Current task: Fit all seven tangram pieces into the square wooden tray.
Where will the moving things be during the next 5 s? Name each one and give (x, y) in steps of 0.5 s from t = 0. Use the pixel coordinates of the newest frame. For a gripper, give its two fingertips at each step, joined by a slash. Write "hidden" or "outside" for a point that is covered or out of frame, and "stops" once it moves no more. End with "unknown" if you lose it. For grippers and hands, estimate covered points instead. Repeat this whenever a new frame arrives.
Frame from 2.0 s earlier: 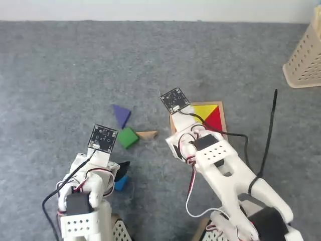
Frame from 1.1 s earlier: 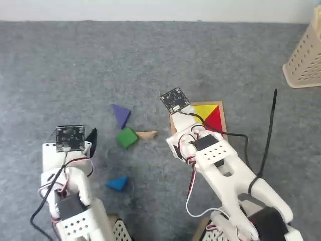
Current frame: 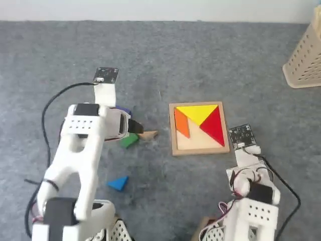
left gripper: (114, 127)/(143, 130) (115, 133)/(142, 137) (114, 134)/(140, 137) (117, 134)/(142, 137) stops

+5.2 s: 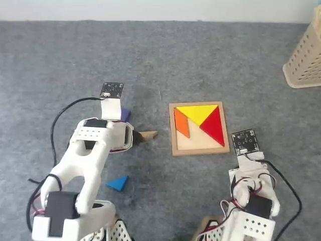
tan small triangle: (147, 135) (147, 135) (147, 135) (147, 135) (148, 134) (151, 134) (152, 134) (152, 134) (154, 135) hidden hidden
left gripper: (118, 135)/(143, 138) (118, 135)/(143, 138) (117, 125)/(143, 127) (121, 113)/(146, 117) (130, 112)/(151, 125) (135, 118)/(151, 136) (138, 126)/(153, 146) (141, 129)/(154, 147) (136, 128)/(153, 149) (141, 127)/(160, 150) (147, 128)/(158, 141)

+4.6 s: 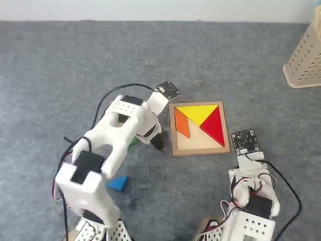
left gripper: (143, 127)/(161, 150) (148, 128)/(157, 139) (162, 123)/(171, 131) (175, 119)/(185, 124) (187, 121)/(198, 121) (189, 124)/(200, 121) (190, 124)/(203, 119) (190, 122)/(209, 119) (190, 120)/(203, 128) (191, 121)/(201, 129) (183, 117)/(194, 123)

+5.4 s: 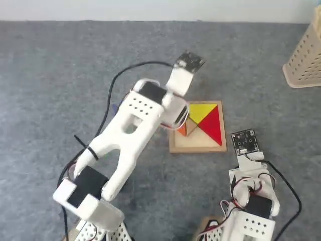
green square: hidden hidden hidden hidden (127, 138) (127, 138) (128, 138) (128, 139) (128, 140) (132, 139) (144, 137)
left gripper: (169, 112)/(179, 117) (177, 122)/(187, 128) (179, 125)/(188, 131) (172, 118)/(182, 124) (173, 116)/(182, 122) (157, 106)/(167, 110) (131, 114)/(145, 126) (118, 130)/(134, 151) (121, 131)/(135, 152) (126, 131)/(137, 146) (138, 127)/(148, 140)

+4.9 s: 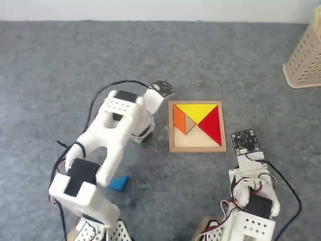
green square: (144, 137) (146, 138) (148, 139) (148, 140) (149, 141) (145, 133) hidden hidden hidden hidden (197, 136)
left gripper: (138, 129)/(148, 142) (137, 122)/(149, 136) (137, 118)/(150, 134) (141, 127)/(155, 147) (143, 132)/(159, 152) (140, 124)/(153, 141) (151, 121)/(162, 135) (177, 125)/(189, 138) (190, 128)/(204, 142) (185, 128)/(199, 141) (178, 129)/(187, 136)

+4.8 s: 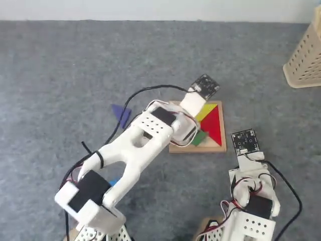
left gripper: (178, 128)/(187, 136) (180, 127)/(188, 134) (173, 123)/(182, 129) (147, 120)/(159, 124) (115, 117)/(134, 115) (102, 114)/(123, 109) (115, 112)/(133, 106) (116, 111)/(134, 105) (120, 112)/(134, 107) (117, 115)/(130, 114) (115, 117)/(131, 119)

